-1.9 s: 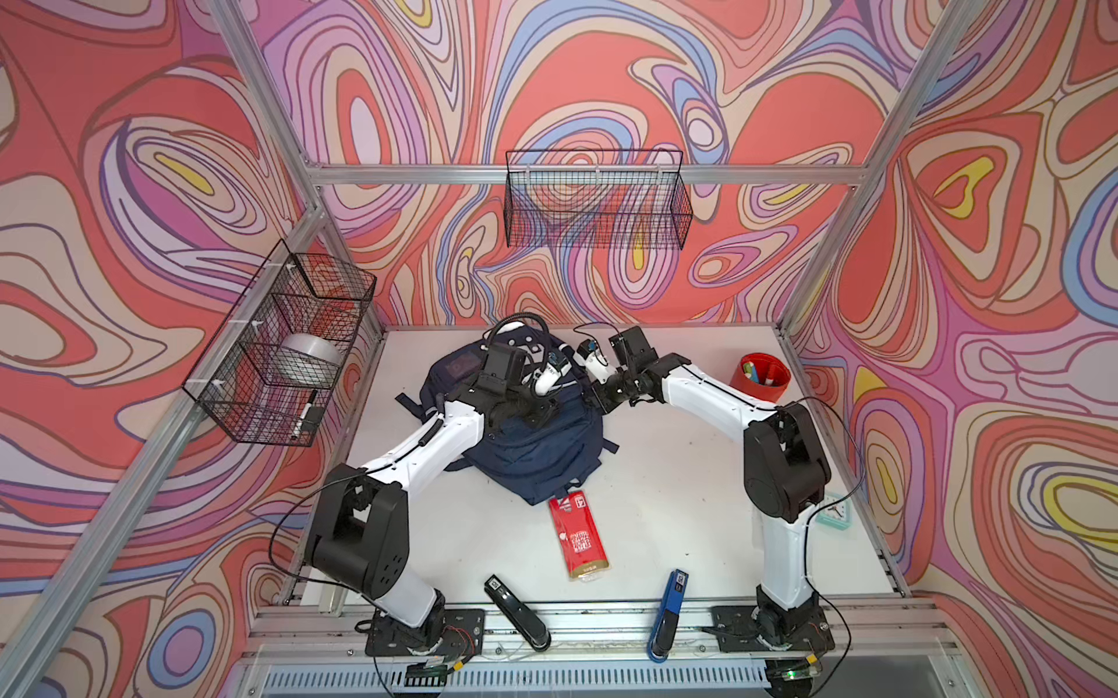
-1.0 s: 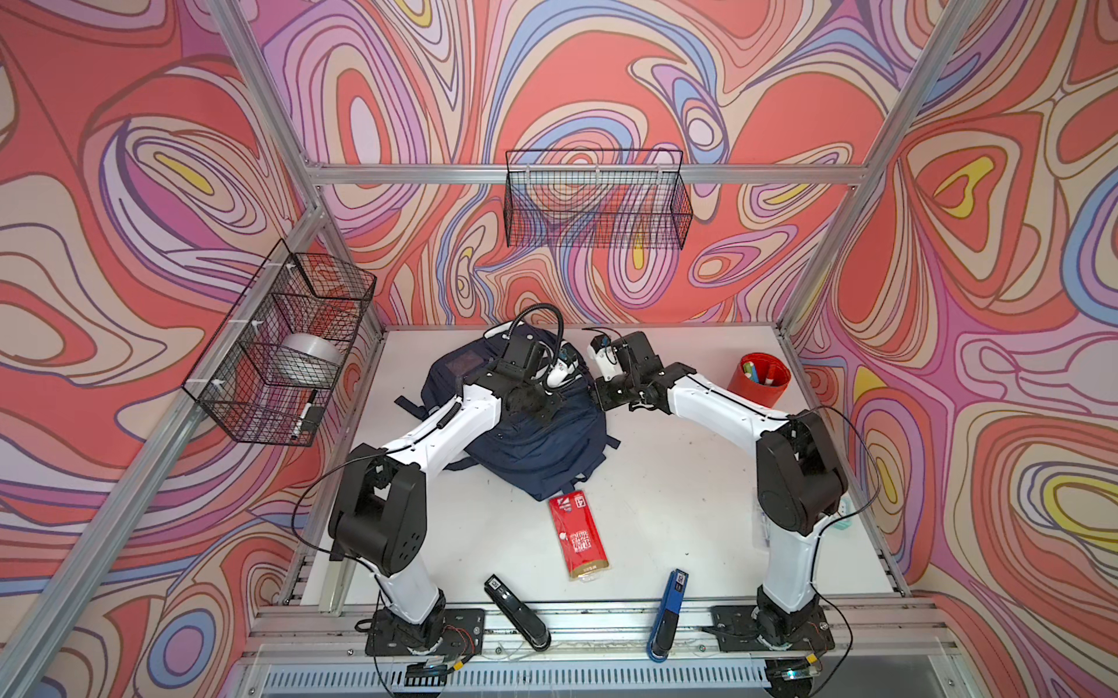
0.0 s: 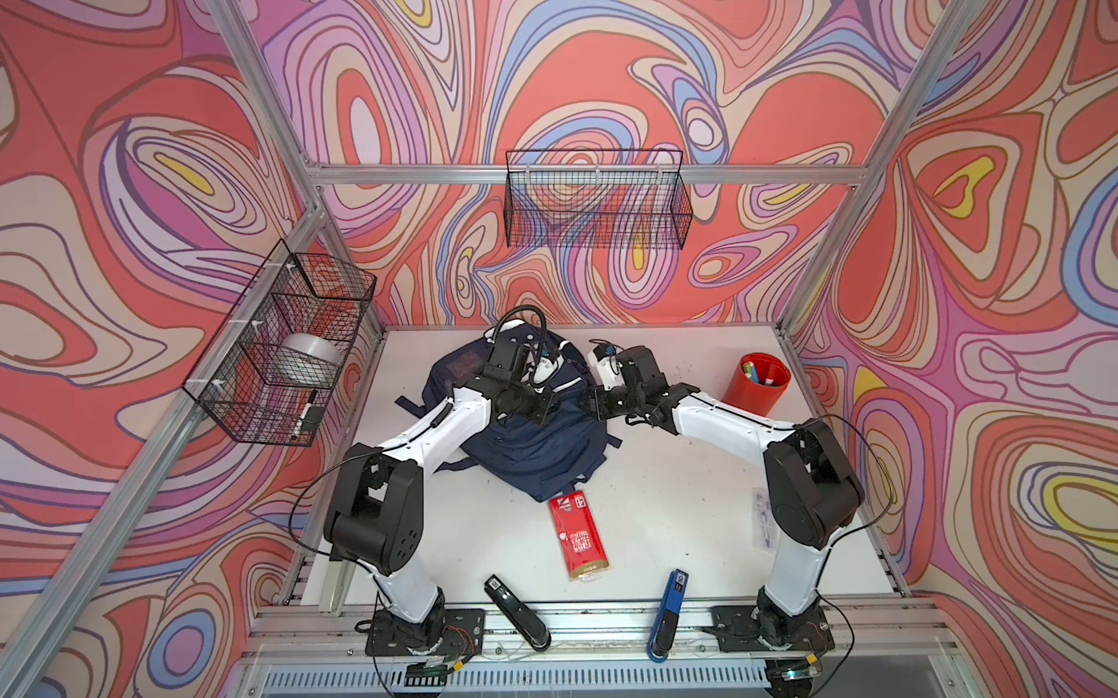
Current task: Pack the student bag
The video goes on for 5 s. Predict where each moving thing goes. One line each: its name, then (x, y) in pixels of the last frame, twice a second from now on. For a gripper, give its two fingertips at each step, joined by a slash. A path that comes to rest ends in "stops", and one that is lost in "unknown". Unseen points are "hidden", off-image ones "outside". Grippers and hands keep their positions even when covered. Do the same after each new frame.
left gripper: (542, 421)/(548, 414) (543, 416)/(550, 408) (543, 414)/(550, 405) (543, 414)/(550, 405) (543, 414)/(550, 405) (543, 414)/(550, 405) (544, 413)/(551, 405) (546, 412)/(553, 404) (547, 415)/(554, 404) (514, 440)/(524, 428) (505, 443)/(513, 433)

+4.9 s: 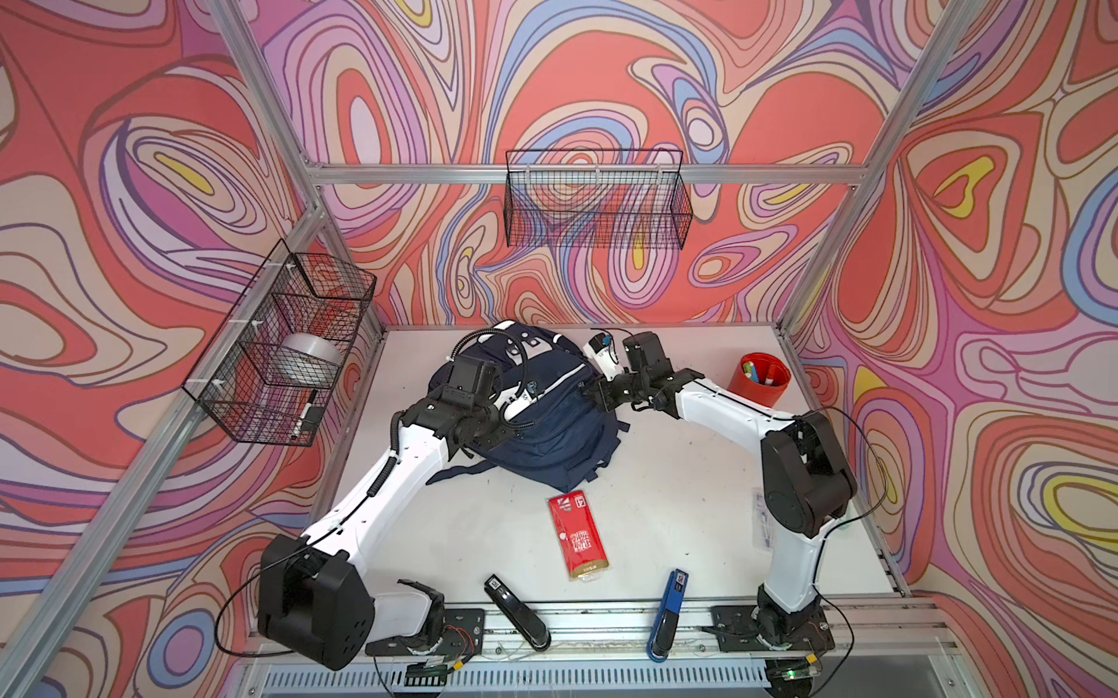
left gripper: (508, 441)/(517, 431) (495, 447)/(502, 438) (497, 436)/(504, 427) (496, 429)/(503, 421) (497, 430)/(504, 421) (509, 434)/(516, 424) (523, 436)/(530, 427) stops
right gripper: (594, 387)/(599, 396) (594, 387)/(599, 396) (593, 387)/(598, 396) (582, 394)/(587, 403) (590, 387)/(596, 395) (594, 382)/(599, 391) (590, 384)/(595, 393) (587, 388)/(592, 397) (582, 393)/(587, 402) (571, 399)/(577, 409) (562, 403)/(569, 414)

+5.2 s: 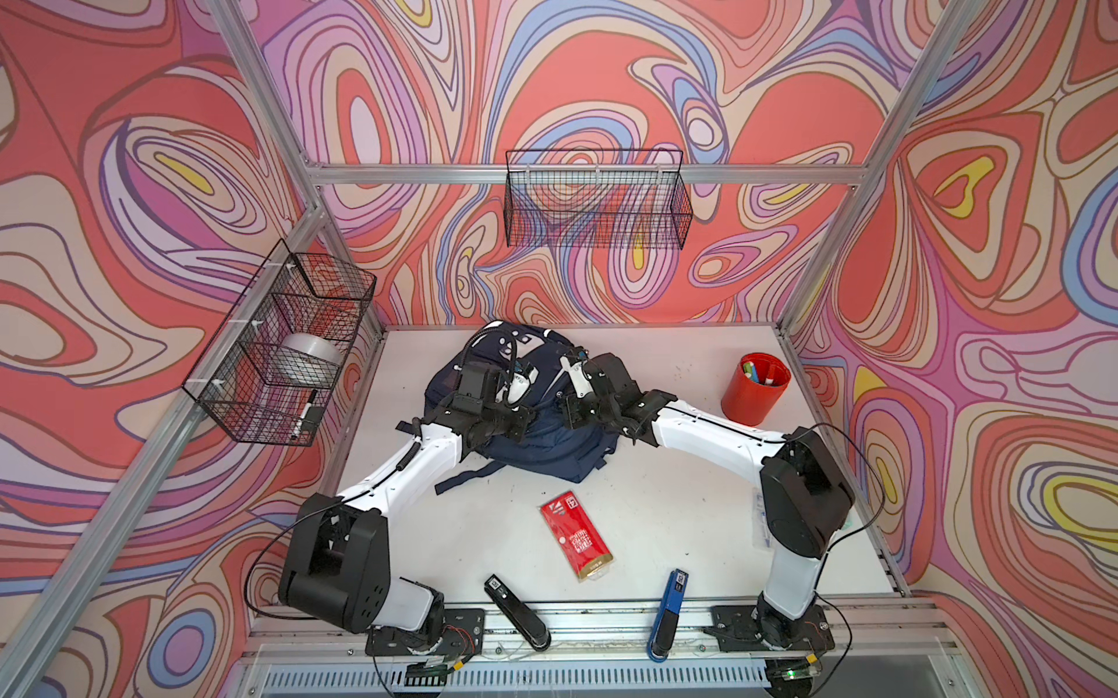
left gripper: (522, 429)/(529, 421) (528, 419)/(536, 407) (528, 434)/(535, 425) (506, 438)/(513, 429) (489, 440)/(496, 431) (489, 433)/(496, 424) (488, 431)/(495, 422) (480, 432)/(487, 424) (486, 429)/(493, 420) stops
right gripper: (561, 405)/(568, 415) (566, 410)/(573, 421) (566, 410)/(573, 421) (568, 408)/(573, 417) (568, 408)/(573, 417) (566, 408)/(571, 417) (553, 411)/(559, 420) (539, 416)/(544, 425) (549, 411)/(554, 420) (561, 405)/(566, 414) (548, 408)/(554, 417)

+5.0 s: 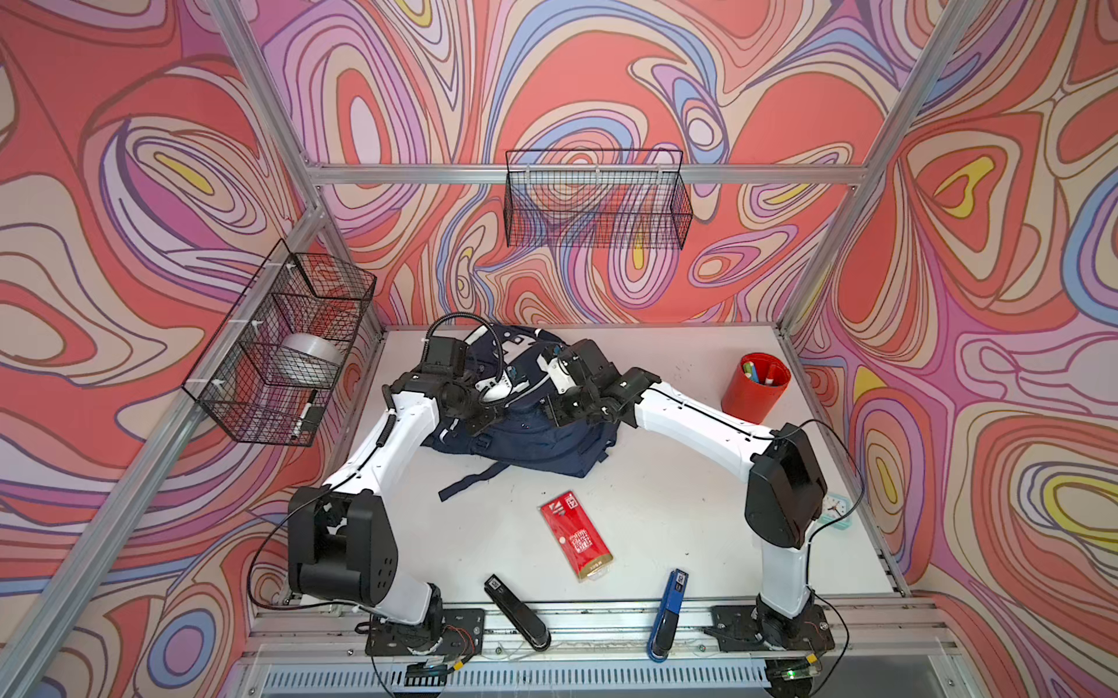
left gripper: (489, 421)/(496, 412) (486, 421)/(493, 412) (482, 419)/(489, 410) (482, 418)/(489, 409) (481, 416)/(488, 408) (480, 415)/(487, 407) (497, 401)/(503, 388) (512, 429)/(519, 410) (527, 520)/(537, 506) (544, 541)/(552, 525) (560, 525)/(566, 509)
right gripper: (548, 408)/(554, 417) (535, 410)/(540, 419) (531, 410)/(536, 419) (525, 415)/(530, 424) (518, 421)/(523, 429) (512, 426)/(517, 435) (523, 455)/(533, 470) (557, 489)/(569, 510) (574, 519)/(582, 540) (576, 514)/(583, 533) (571, 511)/(578, 524)

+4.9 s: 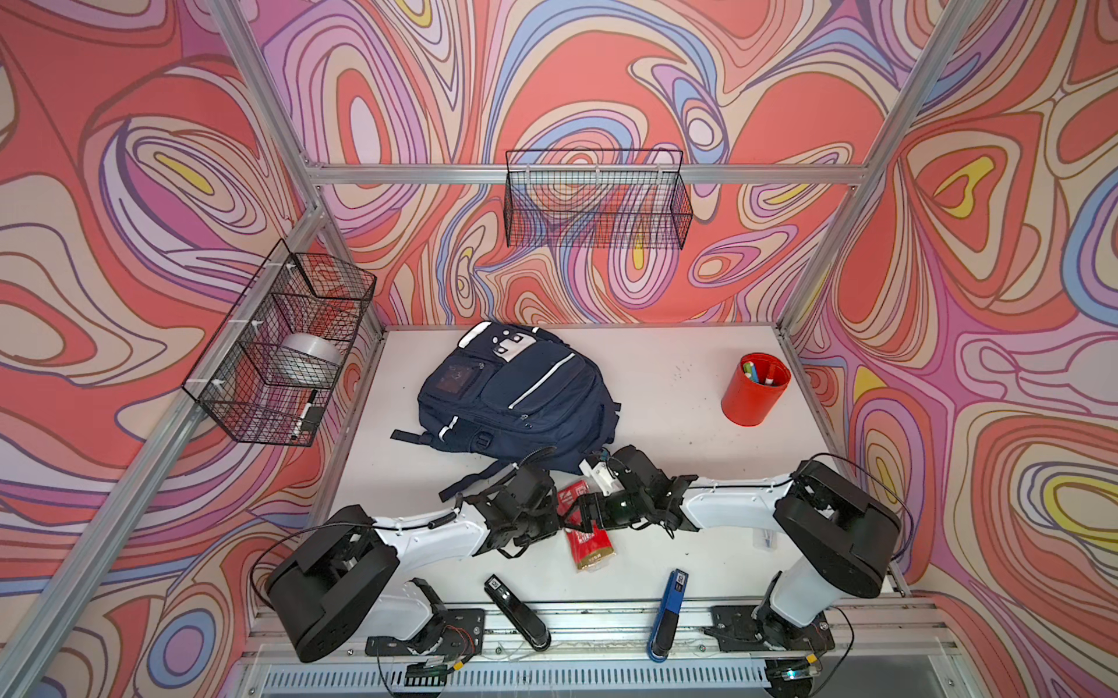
flat red packet: (583, 523) (590, 510) (597, 496) (604, 482) (602, 447) (600, 412) (597, 377) (564, 378) (548, 377) hidden (545, 384)
left gripper: (559, 532)/(564, 517) (565, 498)/(572, 481) (571, 464)/(579, 446) (576, 429)/(587, 410) (568, 413)/(577, 398) (559, 397)/(567, 386) (550, 380)/(557, 373) (547, 371)/(556, 364) stops
right gripper: (568, 513)/(575, 527) (583, 501)/(589, 513) (598, 489)/(604, 499) (613, 476)/(618, 485) (611, 441)/(616, 450) (610, 407)/(614, 415) (608, 372)/(611, 380) (580, 373)/(583, 382) (561, 372)/(565, 381) (552, 374)/(555, 384) (563, 375)/(568, 388)

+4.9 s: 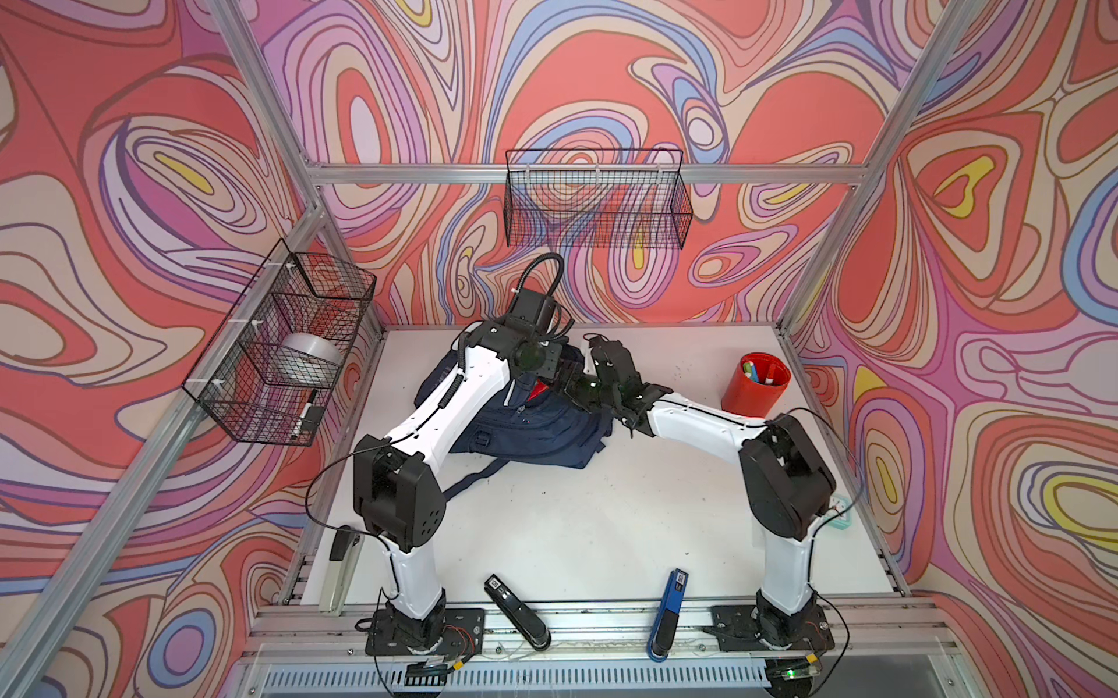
left gripper: (548, 375)/(557, 368) (527, 362)/(540, 354) (504, 394)/(514, 382) (502, 413)/(511, 399) stops
right gripper: (557, 377)/(562, 389) (586, 370)/(592, 385) (582, 379)/(587, 391) (567, 381)/(573, 392) (563, 394)/(568, 403) (540, 422)/(545, 430) (519, 426)/(524, 435) (508, 416)/(514, 425) (532, 418)/(537, 426) (547, 412)/(553, 421) (549, 410)/(554, 419)

